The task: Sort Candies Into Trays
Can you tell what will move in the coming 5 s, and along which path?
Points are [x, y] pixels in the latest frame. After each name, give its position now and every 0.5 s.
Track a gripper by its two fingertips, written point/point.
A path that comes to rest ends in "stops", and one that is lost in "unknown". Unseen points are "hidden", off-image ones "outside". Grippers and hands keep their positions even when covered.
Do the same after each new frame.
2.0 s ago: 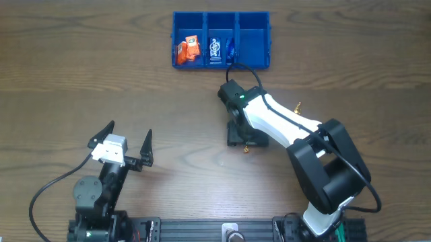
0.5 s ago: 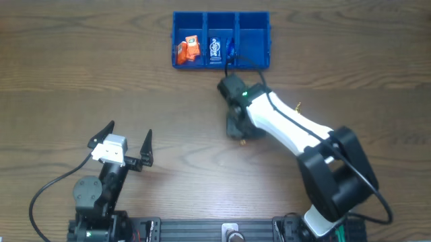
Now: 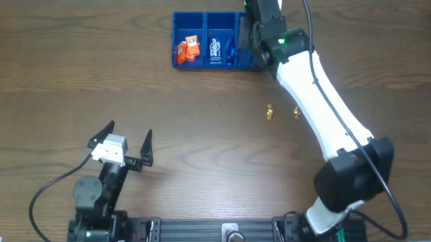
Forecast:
robot's right gripper: [250, 24]/[255, 25] [245, 32]/[250, 33] [237, 30]/[263, 30] [263, 54]/[301, 56] [255, 105]/[286, 107] [251, 105]/[281, 107] [257, 108]/[283, 109] [260, 110]/[278, 110] [262, 110]/[275, 110] [266, 110]/[271, 110] [264, 33]/[270, 33]

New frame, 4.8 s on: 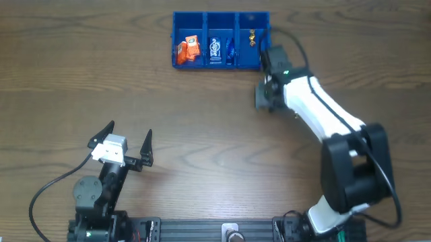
robot's right gripper: [265, 92]/[270, 92] [257, 13]/[263, 13] [243, 31]/[266, 32] [246, 27]/[281, 28] [289, 96]/[326, 96] [286, 109]/[317, 112] [284, 111]/[311, 112] [285, 110]/[308, 111] [289, 110]/[304, 111] [293, 111]/[299, 111] [280, 64]/[285, 64]

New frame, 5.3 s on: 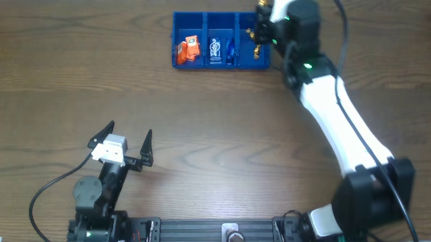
gold wrapped candy: [263, 3] hidden hidden hidden hidden [244, 42] stops
robot's right gripper: [253, 5]/[258, 4] [243, 28]/[247, 27] [248, 26]/[253, 26] [236, 27]/[267, 26] [275, 7]/[314, 6] [352, 71]/[403, 81] [320, 109]/[362, 112] [305, 119]/[341, 120] stops

